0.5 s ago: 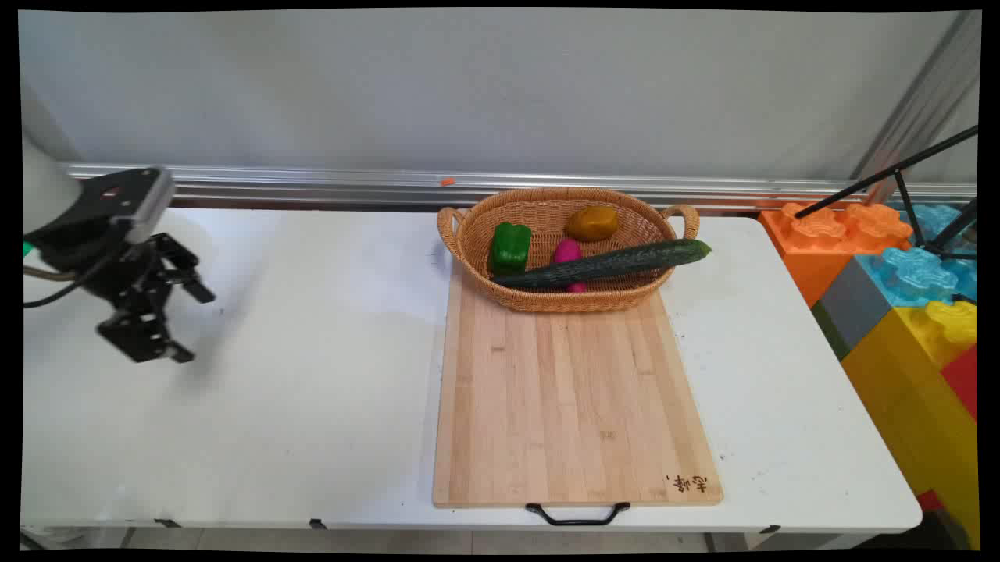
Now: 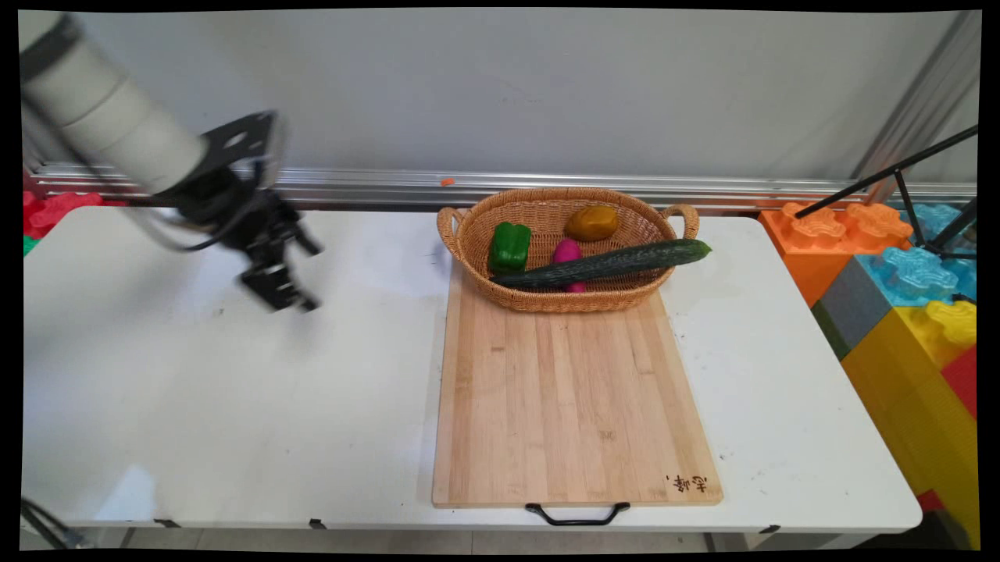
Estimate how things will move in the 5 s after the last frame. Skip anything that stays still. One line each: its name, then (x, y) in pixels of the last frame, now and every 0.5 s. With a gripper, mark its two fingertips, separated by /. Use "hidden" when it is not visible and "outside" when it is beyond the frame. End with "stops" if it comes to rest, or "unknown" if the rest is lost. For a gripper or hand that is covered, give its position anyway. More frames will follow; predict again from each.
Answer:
yellow-brown potato: (591, 223) (591, 223) (591, 223) (591, 223) (591, 223) (592, 219) (595, 205) (611, 186) (647, 231) (653, 301) (639, 337)
black robot gripper: (314, 306)/(317, 251) (428, 253)/(427, 220) (534, 209)/(529, 193) (583, 225)/(577, 199) (602, 243)/(596, 209) (603, 240)/(598, 210) (604, 224)/(599, 197) (622, 206)/(616, 179) (656, 250)/(651, 220) (661, 320)/(657, 288) (644, 357)/(641, 325)

